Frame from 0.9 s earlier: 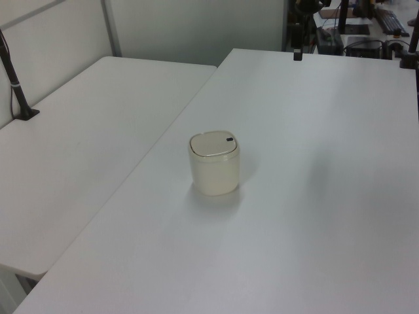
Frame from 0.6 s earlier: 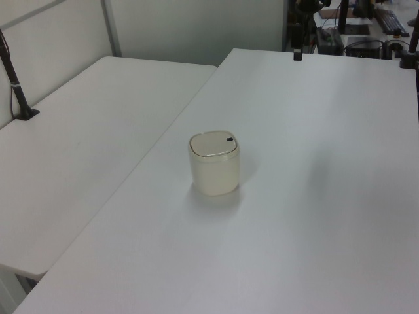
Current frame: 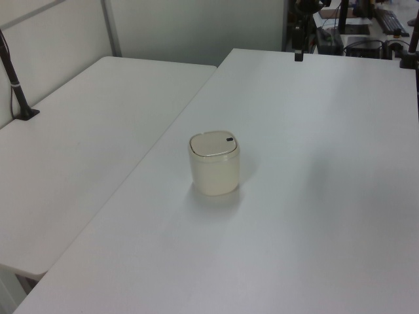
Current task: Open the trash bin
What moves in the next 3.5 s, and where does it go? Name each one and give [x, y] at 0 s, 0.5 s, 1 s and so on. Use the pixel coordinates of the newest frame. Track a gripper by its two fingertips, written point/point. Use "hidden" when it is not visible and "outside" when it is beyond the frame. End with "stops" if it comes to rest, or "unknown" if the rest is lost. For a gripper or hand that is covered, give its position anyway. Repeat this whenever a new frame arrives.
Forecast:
cream trash bin lid: [213, 143] [213, 143] [213, 143] [213, 143] [213, 144] [213, 144] [199, 134] [195, 130]
gripper: [304, 50]/[298, 61] [301, 58]/[300, 60] [272, 79]/[271, 80] [231, 117]/[231, 118] [220, 140]/[220, 141] [220, 141]/[220, 142] [221, 119]/[221, 121] [262, 78]/[261, 79]

